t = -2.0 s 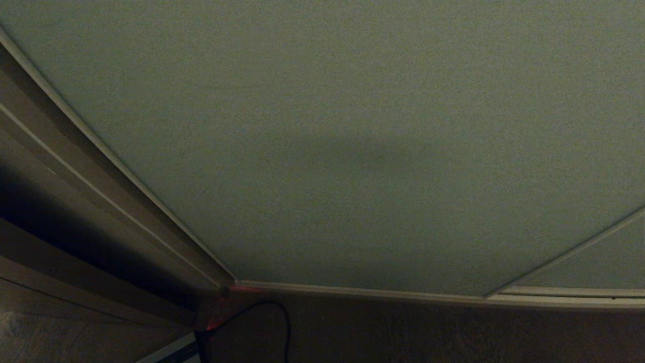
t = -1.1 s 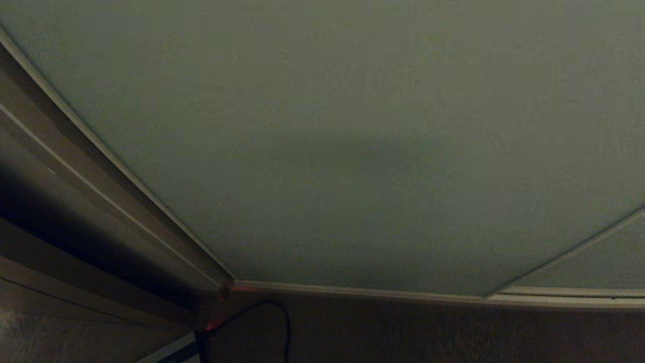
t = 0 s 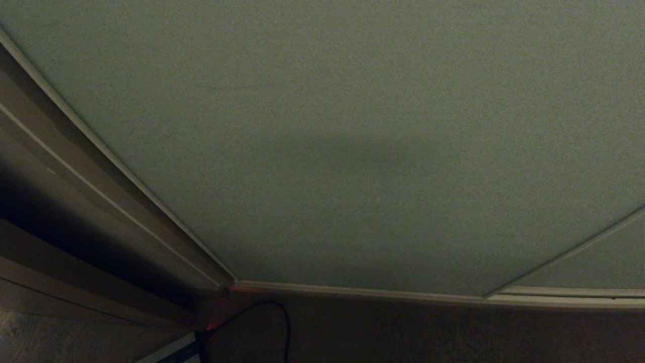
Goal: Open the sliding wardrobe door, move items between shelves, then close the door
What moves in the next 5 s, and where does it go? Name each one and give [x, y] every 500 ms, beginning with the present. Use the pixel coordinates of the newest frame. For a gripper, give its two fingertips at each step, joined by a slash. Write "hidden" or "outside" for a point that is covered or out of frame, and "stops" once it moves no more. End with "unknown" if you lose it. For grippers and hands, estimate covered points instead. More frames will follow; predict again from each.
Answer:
frosted glass sliding door: [353, 131] [353, 131] [353, 131] [353, 131] [353, 131] [353, 131] [353, 131] [357, 132] [363, 132] [386, 135] [405, 137]

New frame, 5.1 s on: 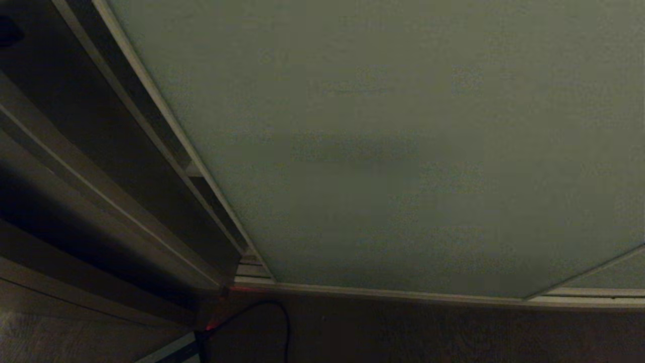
frosted glass sliding door: [409, 137] [419, 139] [426, 140] [446, 143] [480, 149] [512, 155] [536, 165] [553, 174] [562, 185] [572, 195] [579, 205]

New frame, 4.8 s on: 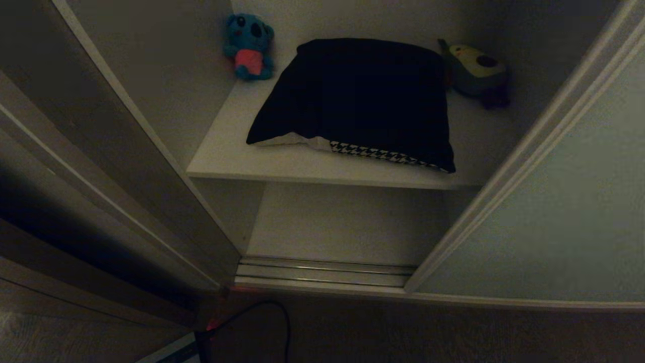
frosted glass sliding door: [577, 202] [580, 209] [581, 213] stops

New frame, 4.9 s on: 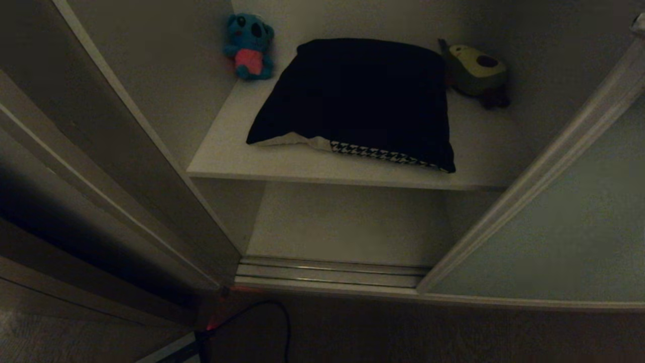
frosted glass sliding door: [582, 215] [584, 220] [584, 226] [585, 232] [586, 235] [587, 235] [587, 236] [589, 246] [592, 256] [594, 261] [595, 262]

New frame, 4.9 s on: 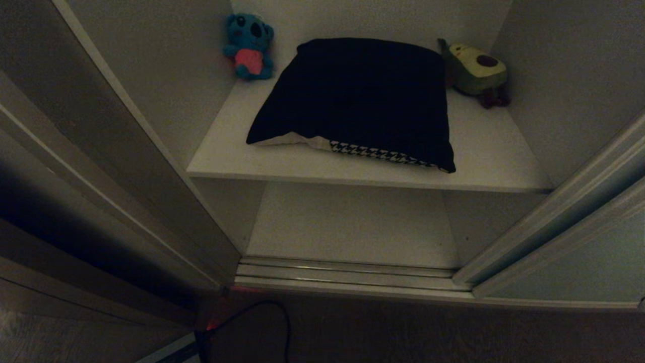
robot's left gripper: outside outside outside outside outside outside outside outside outside [114, 83]/[115, 83] [238, 105]/[239, 104]

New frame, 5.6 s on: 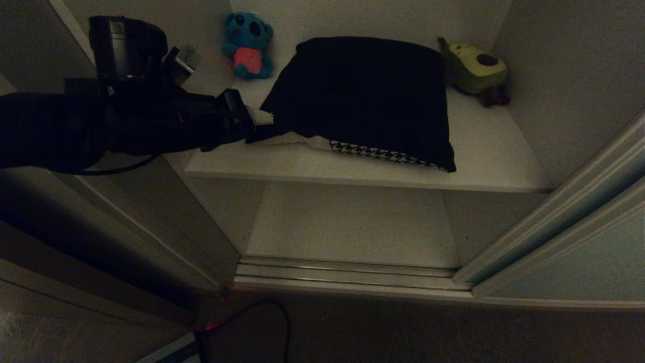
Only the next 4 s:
robot's left gripper: [246, 120]/[261, 111] [233, 139]/[263, 122] [238, 147]/[271, 128] [252, 132]/[281, 108] [262, 112]/[283, 78] [267, 113]/[286, 80] [276, 120]/[294, 92] [280, 116]/[290, 102] [283, 119]/[287, 115]

